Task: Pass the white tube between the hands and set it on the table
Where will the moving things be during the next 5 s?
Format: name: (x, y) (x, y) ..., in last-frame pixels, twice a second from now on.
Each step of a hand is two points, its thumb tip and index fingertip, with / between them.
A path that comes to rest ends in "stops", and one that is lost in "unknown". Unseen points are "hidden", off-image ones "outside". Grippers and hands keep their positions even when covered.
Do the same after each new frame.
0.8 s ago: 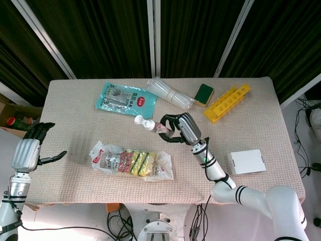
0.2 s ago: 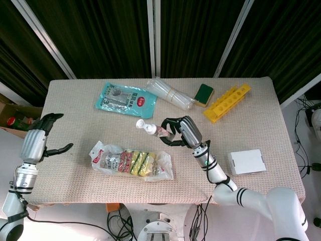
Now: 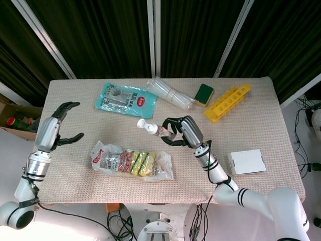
white tube with flip cap: (160, 131) (161, 131) (148, 133) (145, 132) (143, 134) (144, 136) (144, 137) (145, 138) (146, 138) (149, 137) (184, 128)
left robot hand: (83, 135)/(80, 103) (120, 122)/(128, 93) (128, 118)/(153, 99) (138, 126)/(159, 102) (147, 138)/(160, 104) (150, 143)/(162, 108) (151, 146)/(163, 111) (152, 147)/(160, 117) (152, 148)/(159, 121) (149, 139)/(156, 109) (85, 111)/(84, 85)
right robot hand: (162, 138)/(165, 128) (163, 138)/(166, 129) (152, 139)/(154, 130) (147, 138)/(150, 129) (145, 141)/(146, 131) (146, 144)/(145, 131) (146, 146)/(144, 132) (147, 147)/(145, 132) (148, 148)/(145, 132) (147, 144)/(150, 131) (182, 132)/(183, 122)

